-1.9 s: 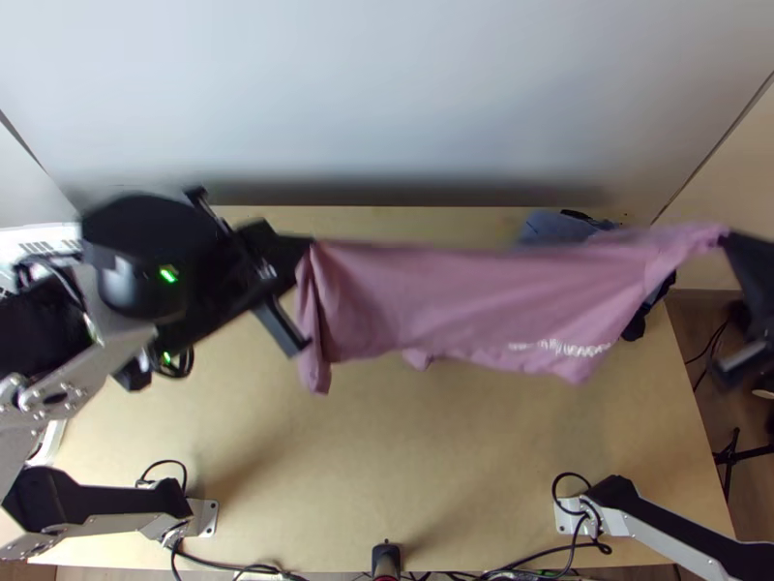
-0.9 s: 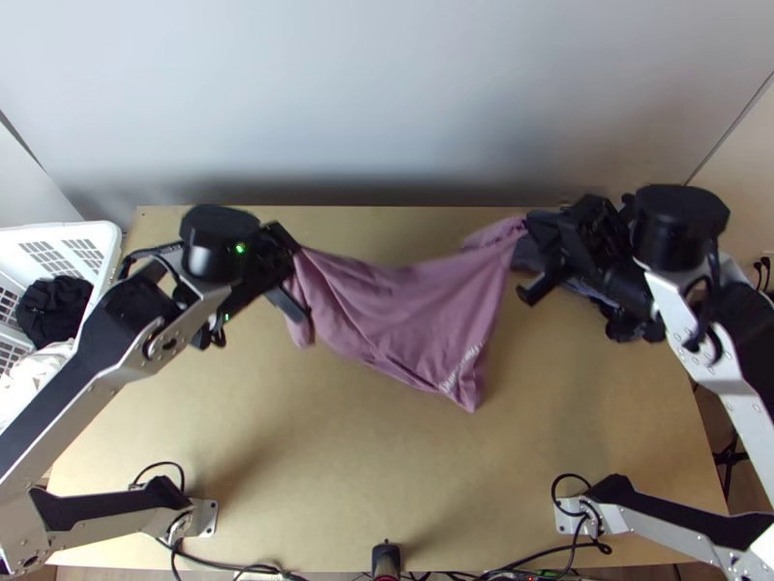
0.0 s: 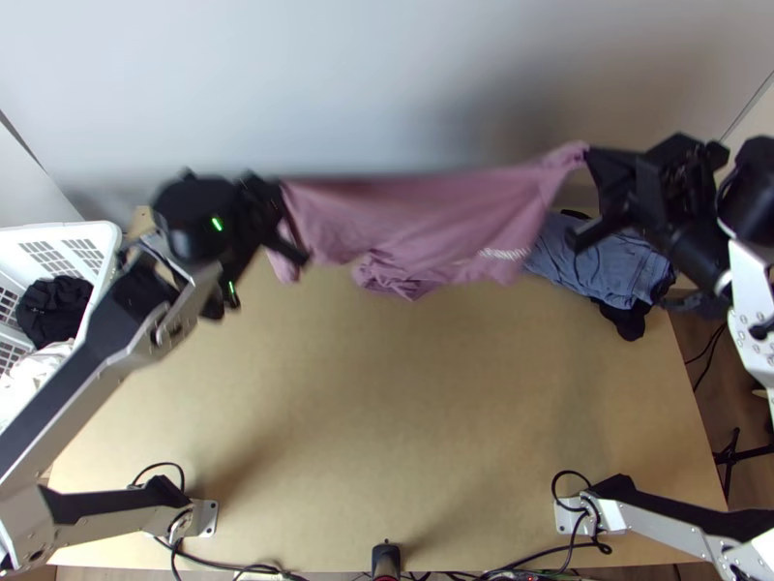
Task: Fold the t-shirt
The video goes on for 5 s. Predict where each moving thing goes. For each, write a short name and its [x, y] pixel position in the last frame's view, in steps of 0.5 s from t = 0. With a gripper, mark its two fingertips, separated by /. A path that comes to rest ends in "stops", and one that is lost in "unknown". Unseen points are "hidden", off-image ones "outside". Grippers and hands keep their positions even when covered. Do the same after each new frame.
pink t-shirt: [412, 226] [428, 304] [432, 361] [424, 375] [424, 374] [423, 372] [422, 370] [389, 347] [376, 345] [368, 344] [368, 344]
robot's left gripper: [283, 182]/[283, 182] [334, 343]/[334, 343] [347, 391]/[357, 414] [312, 365]/[339, 398] [304, 388]/[329, 418] [327, 394]/[339, 411] [311, 375]/[311, 375] [234, 310]/[234, 310] [194, 300]/[194, 300] [139, 273]/[188, 283] [141, 333]/[193, 340]
robot's right gripper: [581, 147]/[582, 147] [557, 261]/[558, 261] [524, 356]/[536, 339] [536, 358]/[578, 315] [544, 347]/[589, 308] [544, 351]/[589, 313] [540, 349]/[585, 311] [525, 344]/[567, 305] [511, 358]/[548, 319] [477, 390]/[504, 345] [407, 404]/[423, 353]

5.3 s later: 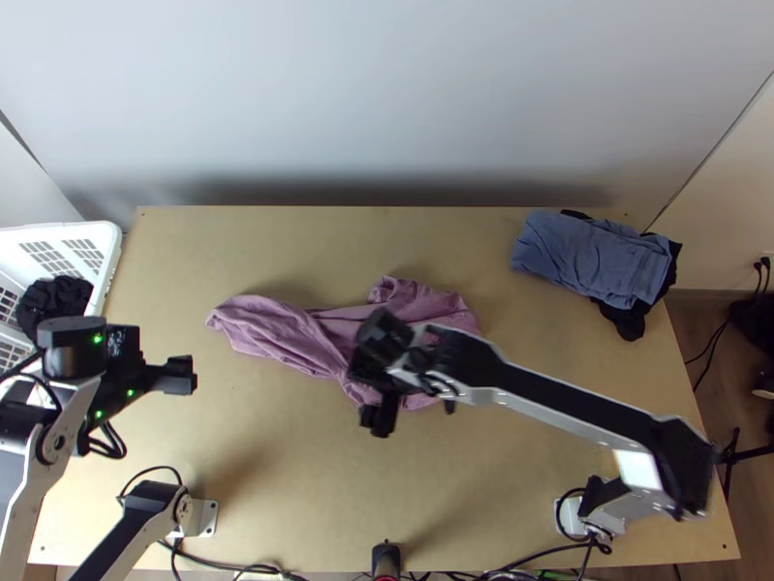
pink t-shirt: [368, 344] [368, 344] [368, 344] [368, 343] [364, 340] [371, 338] [384, 344] [390, 347] stops
robot's left gripper: [143, 354]/[194, 359] [147, 380]/[196, 385] [153, 381]/[201, 386] [161, 371]/[208, 377] [180, 337]/[225, 345] [206, 299]/[248, 310] [230, 298]/[269, 311] [255, 302]/[291, 318] [277, 307]/[310, 325] [295, 325]/[302, 329] [297, 318]/[297, 318]
robot's right gripper: [359, 412]/[371, 362] [328, 401]/[340, 358] [339, 389]/[346, 364] [352, 359]/[352, 358] [411, 338]/[412, 338] [467, 351]/[467, 351] [510, 377]/[510, 377] [521, 380]/[521, 380] [523, 376]/[524, 376] [524, 370]/[525, 370] [526, 368]/[526, 368]

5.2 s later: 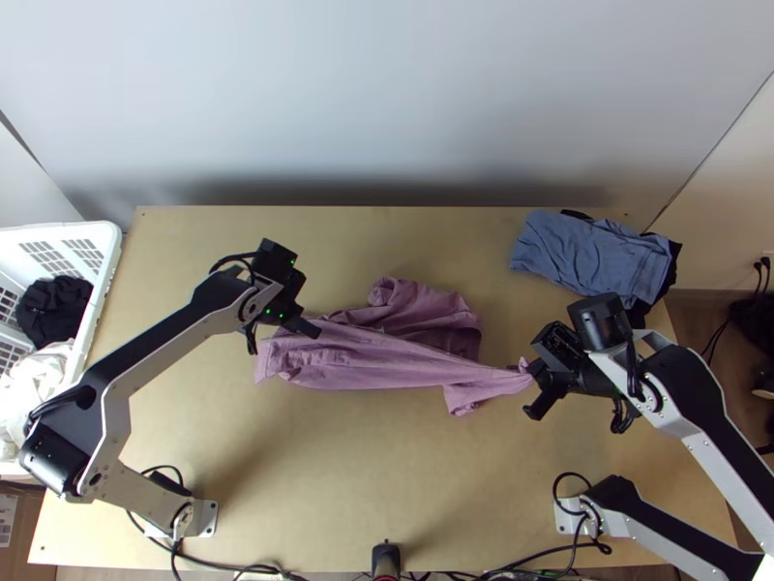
pink t-shirt: [392, 347] [392, 347] [392, 347] [392, 347] [392, 347] [392, 346] [381, 319] [370, 294] [360, 281] [377, 355] [368, 397]
robot's left gripper: [293, 316]/[293, 316] [280, 305]/[303, 316] [281, 315]/[306, 327] [279, 320]/[303, 332] [292, 329]/[293, 330] [287, 313]/[287, 313] [244, 276]/[244, 276] [155, 220]/[155, 220] [54, 217]/[54, 217] outside [16, 329]/[16, 329]
robot's right gripper: [526, 369]/[526, 368] [527, 369]/[527, 369] [527, 369]/[528, 369] [528, 369]/[528, 369] [528, 368]/[528, 368] [528, 363]/[528, 363] [537, 318]/[537, 318] [571, 244]/[572, 244] [673, 201]/[673, 200] [764, 262]/[764, 262] [731, 331]/[731, 331]

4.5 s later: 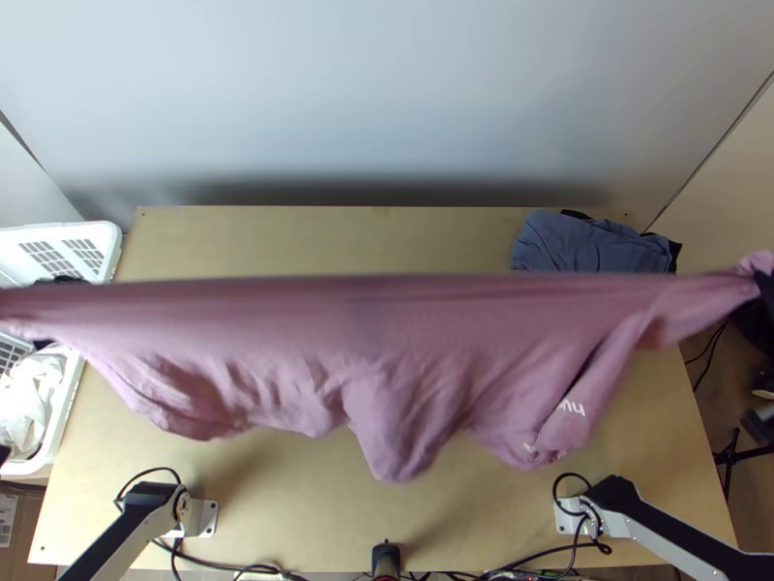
pink t-shirt: [377, 355] [368, 397] [362, 368] [360, 350] [358, 338] [359, 334] [360, 337] [360, 335] [360, 331] [360, 337] [362, 349]
robot's left gripper: outside [16, 329]/[16, 329] [116, 282]/[116, 282] [179, 236]/[179, 236] [203, 228]/[203, 228] [201, 225]/[201, 225] [222, 229]/[222, 229] [238, 229]/[238, 229] [235, 217]/[235, 217] [222, 219]/[222, 219] [219, 255]/[219, 255]
robot's right gripper: [764, 262]/[764, 262] [731, 331]/[731, 331] [604, 297]/[604, 297] [522, 250]/[522, 249] [495, 221]/[495, 220] [478, 206]/[478, 206] [470, 210]/[470, 210] [465, 212]/[465, 212] [468, 202]/[468, 202] [464, 210]/[464, 210] [475, 230]/[475, 230]

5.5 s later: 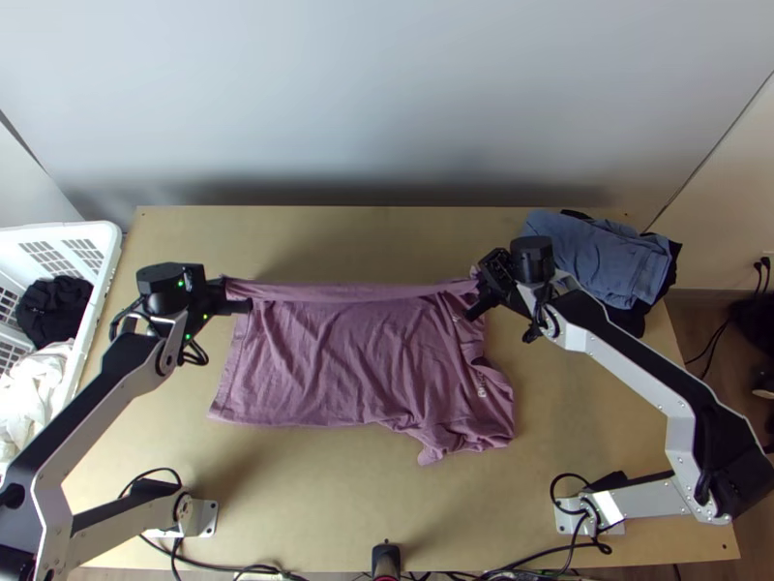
robot's left gripper: [226, 282]/[226, 282] [226, 301]/[226, 301] [231, 318]/[231, 318] [235, 332]/[238, 332] [210, 346]/[250, 352] [186, 398]/[227, 403] [195, 412]/[234, 418] [220, 413]/[228, 415] [226, 400]/[226, 400] [220, 379]/[220, 379] [216, 372]/[216, 372]
robot's right gripper: [475, 272]/[475, 272] [477, 286]/[477, 286] [475, 306]/[475, 306] [472, 328]/[478, 323] [474, 331]/[508, 303] [497, 326]/[536, 298] [504, 350]/[542, 319] [499, 371]/[533, 337] [468, 444]/[484, 397] [455, 485]/[461, 436] [437, 475]/[444, 431]

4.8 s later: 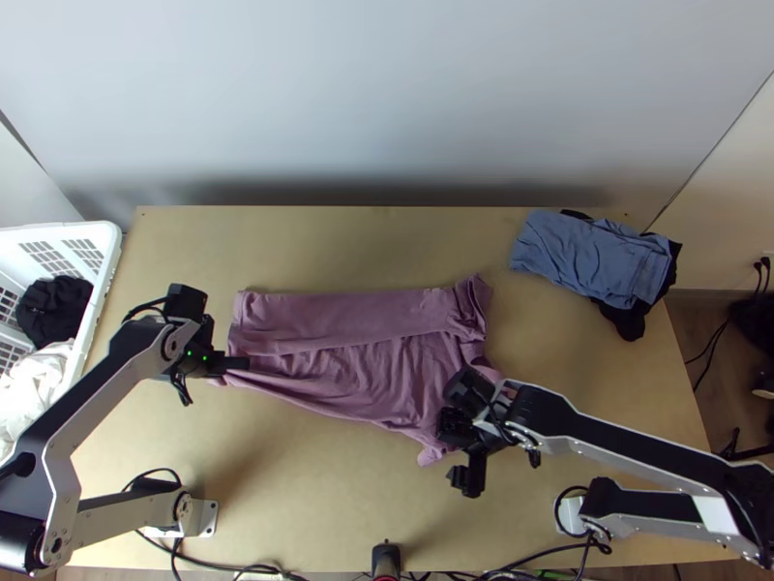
pink t-shirt: [371, 358] [371, 356] [371, 356] [371, 356] [371, 356] [371, 356] [370, 355] [368, 355] [367, 350] [366, 342] [365, 334]
robot's left gripper: [217, 373]/[217, 373] [216, 374]/[216, 374] [219, 376]/[219, 376] [222, 375]/[222, 375] [221, 374]/[221, 374] [219, 377]/[219, 377] [218, 378]/[218, 378] [218, 378]/[218, 378] [208, 371]/[208, 371] [197, 374]/[197, 374] [195, 373]/[195, 373]
robot's right gripper: [445, 481]/[450, 436] [425, 444]/[435, 405] [420, 399]/[437, 362] [442, 427]/[456, 389] [445, 458]/[455, 421] [436, 450]/[445, 419] [440, 415]/[441, 412] [453, 394]/[453, 394] [474, 375]/[474, 375] [487, 362]/[487, 362] [494, 340]/[494, 340]

